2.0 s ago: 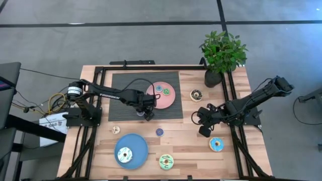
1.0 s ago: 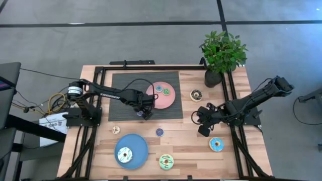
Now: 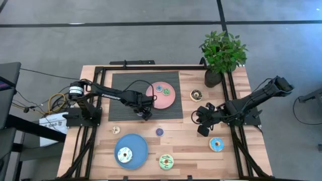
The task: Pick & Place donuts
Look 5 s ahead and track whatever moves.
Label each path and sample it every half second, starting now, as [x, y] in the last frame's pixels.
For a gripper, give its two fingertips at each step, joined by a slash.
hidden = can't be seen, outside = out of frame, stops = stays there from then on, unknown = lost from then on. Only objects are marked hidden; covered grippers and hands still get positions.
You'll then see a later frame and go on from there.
small purple donut: [140, 113] [140, 113] [140, 113] [140, 113] [140, 110] [147, 100] [152, 96] hidden hidden [152, 93] [152, 93]
robot's left gripper: [138, 108]/[145, 115] [138, 110]/[145, 116] [138, 110]/[145, 116] [139, 110]/[144, 115] [139, 110]/[143, 113] [148, 93]/[152, 97] [153, 93]/[157, 98] [152, 90]/[156, 95] [152, 91]/[156, 95] [151, 89]/[157, 96] [150, 84]/[157, 91]

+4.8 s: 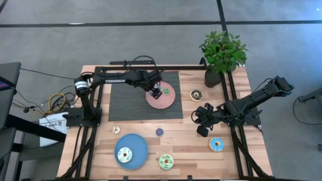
robot's left gripper: [151, 86]/[157, 92] [150, 89]/[156, 96] [141, 102]/[148, 109] [123, 119]/[133, 122] [109, 126]/[120, 127] [110, 129]/[120, 129] [110, 128]/[120, 129] [111, 130]/[121, 130] [112, 130]/[120, 130] [115, 123]/[122, 122] [145, 92]/[151, 95]
robot's right gripper: [195, 122]/[195, 122] [195, 122]/[195, 122] [195, 122]/[195, 122] [195, 122]/[195, 122] [195, 122]/[195, 122] [195, 122]/[195, 122] [195, 122]/[195, 122] [195, 122]/[195, 122] [195, 122]/[195, 122] [195, 121]/[195, 121] [188, 115]/[188, 115]

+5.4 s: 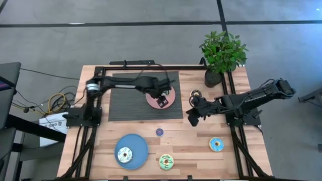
robot's left gripper: [158, 93]/[162, 98] [159, 91]/[163, 96] [159, 92]/[163, 97] [158, 91]/[163, 97] [153, 90]/[158, 96] [146, 111]/[146, 111] [135, 113]/[135, 113] [127, 109]/[127, 109] [125, 108]/[125, 108] stops
robot's right gripper: [187, 113]/[187, 113] [186, 112]/[186, 112] [187, 112]/[187, 112] [187, 112]/[187, 112] [187, 112]/[187, 112] [186, 110]/[186, 110] [191, 106]/[191, 106] [195, 110]/[195, 110] [195, 111]/[195, 111] [195, 111]/[195, 111] [195, 106]/[195, 106]

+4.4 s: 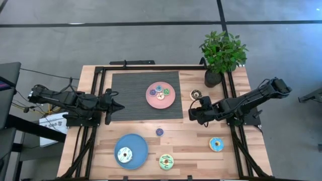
large chocolate sprinkled donut: [196, 96] [196, 96] [196, 96] hidden hidden hidden hidden [143, 123] [133, 136] [131, 140] [130, 141]
robot's right gripper: [195, 111]/[195, 111] [193, 108]/[193, 108] [195, 99]/[199, 99] [196, 96]/[204, 98] [197, 97]/[202, 98] [197, 97]/[201, 97] [187, 102]/[190, 101] [145, 122]/[147, 120] [134, 138]/[137, 136] [134, 142]/[137, 139] [132, 141]/[135, 138]

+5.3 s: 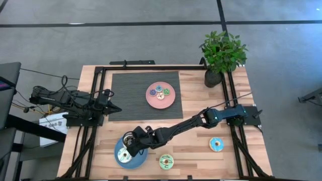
robot's left gripper: [122, 110]/[122, 110] [122, 110]/[122, 110] [122, 112]/[122, 112] [126, 113]/[126, 113] [141, 112]/[141, 112] [154, 112]/[154, 112] [152, 104]/[154, 107] [154, 98]/[159, 103] [158, 100]/[165, 104] [165, 120]/[173, 124] [163, 124]/[171, 128]
robot's right gripper: [132, 142]/[135, 138] [130, 142]/[135, 137] [141, 134]/[146, 128] [172, 128]/[172, 128] [190, 124]/[190, 124] [201, 113]/[201, 113] [200, 113]/[200, 113] [202, 112]/[202, 112] [205, 113]/[205, 113] stops

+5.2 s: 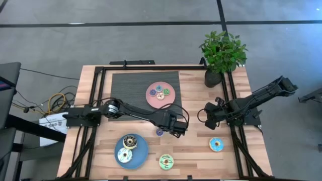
small purple donut: [159, 132] [159, 132] [159, 132] [159, 132] [159, 132] [159, 132] [159, 132] [159, 132] [159, 132] hidden [164, 109]
robot's left gripper: [164, 124]/[171, 128] [163, 123]/[171, 128] [163, 125]/[174, 132] [169, 126]/[180, 132] [169, 127]/[180, 134] [157, 125]/[167, 132] [155, 130]/[165, 137] [156, 131]/[166, 136] [158, 131]/[164, 135] [158, 130]/[165, 134] [162, 106]/[168, 111]

